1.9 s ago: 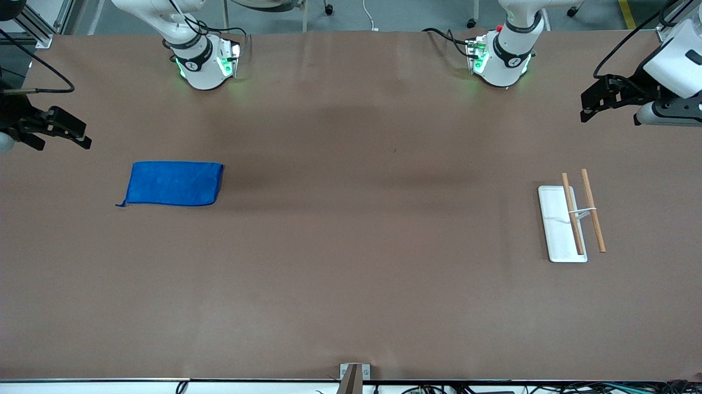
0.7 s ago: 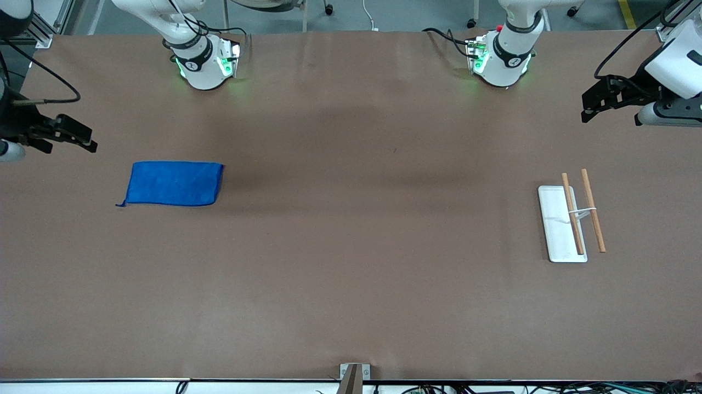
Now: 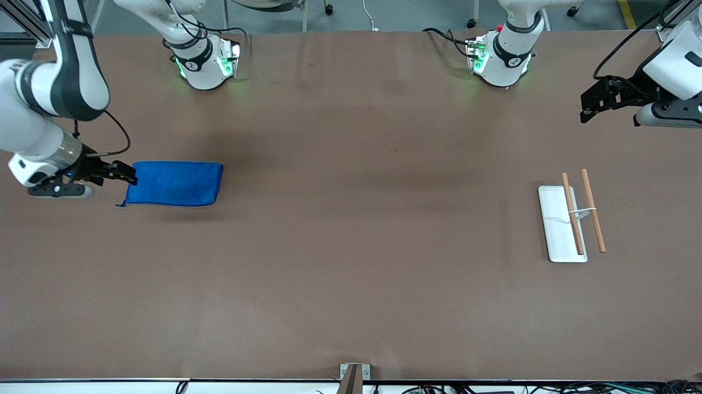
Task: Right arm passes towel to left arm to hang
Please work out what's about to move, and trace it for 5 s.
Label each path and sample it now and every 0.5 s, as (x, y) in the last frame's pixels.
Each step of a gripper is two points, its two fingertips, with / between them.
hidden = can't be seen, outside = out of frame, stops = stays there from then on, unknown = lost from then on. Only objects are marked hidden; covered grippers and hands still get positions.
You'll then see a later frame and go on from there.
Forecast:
blue towel: (174, 183) (174, 183) (174, 183) (174, 183) (176, 185) (178, 185) (184, 187) (184, 186) (239, 185) (283, 178) (311, 166)
robot's left gripper: (584, 119)/(633, 122) (583, 121)/(631, 124) (581, 130)/(628, 133) (571, 130)/(619, 135) (570, 129)/(618, 135) (561, 147)/(607, 153) (499, 184)/(541, 195) (475, 176)/(515, 190) (436, 168)/(464, 186) (390, 174)/(404, 195) (362, 165)/(365, 182)
robot's right gripper: (103, 182)/(134, 182) (128, 187)/(155, 187) (144, 186)/(169, 186) (155, 184)/(178, 183) (161, 185)/(175, 184) (168, 185)/(172, 185) (171, 184)/(174, 184) (178, 186)/(181, 185) (226, 188)/(229, 188) (272, 177)/(274, 177) (312, 158)/(313, 157)

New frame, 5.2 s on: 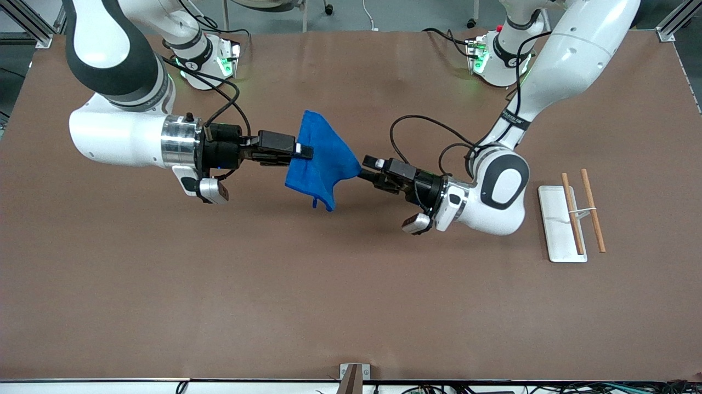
blue towel: (321, 160) (325, 146) (328, 140) (326, 140) (329, 142) (351, 160) (413, 203) (459, 228) (485, 226) (523, 208) (566, 199)
robot's left gripper: (363, 159)/(358, 170) (369, 148)/(354, 153) (365, 146)/(349, 151) (351, 145)/(344, 148) (353, 150)/(352, 151) (387, 170)/(387, 171) (443, 185)/(442, 185) (468, 217)/(468, 216) (500, 215)/(501, 215) (569, 195)/(569, 195) (593, 184)/(593, 184)
robot's right gripper: (316, 154)/(317, 152) (321, 139)/(321, 137) (324, 134)/(324, 131) (326, 134)/(326, 131) (326, 134)/(326, 132) (325, 136)/(324, 128) (291, 152)/(289, 135) (226, 169)/(235, 156) (159, 181)/(179, 174) (99, 186)/(127, 182) (91, 180)/(124, 173)

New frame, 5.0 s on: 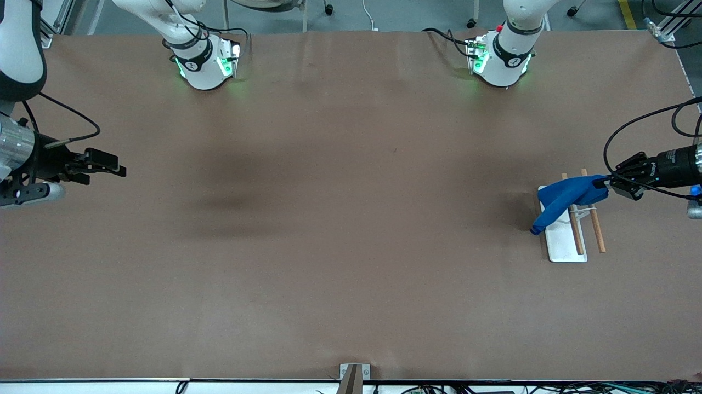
blue towel: (569, 198) (575, 198) (584, 197) (593, 197) (600, 197) (595, 199) (579, 203) (573, 205) stops
robot's left gripper: (595, 184)/(595, 183) (606, 181)/(606, 180) (629, 178)/(630, 178) (645, 179)/(646, 178) (657, 180)/(658, 179) (658, 183)/(659, 182) (644, 192)/(649, 188) (656, 191)/(671, 181) (648, 178)/(679, 165) (615, 165)/(655, 154) (604, 161)/(649, 154)
robot's right gripper: (90, 180)/(124, 172) (88, 165)/(124, 157) (58, 164)/(100, 156) (56, 162)/(98, 158) (48, 161)/(90, 159) stops

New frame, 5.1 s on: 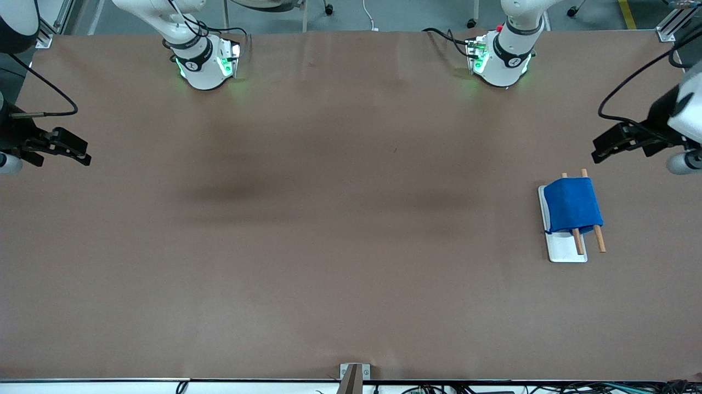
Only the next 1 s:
robot's left gripper: (597, 158)/(643, 152) (580, 134)/(627, 130) (577, 113)/(624, 109)

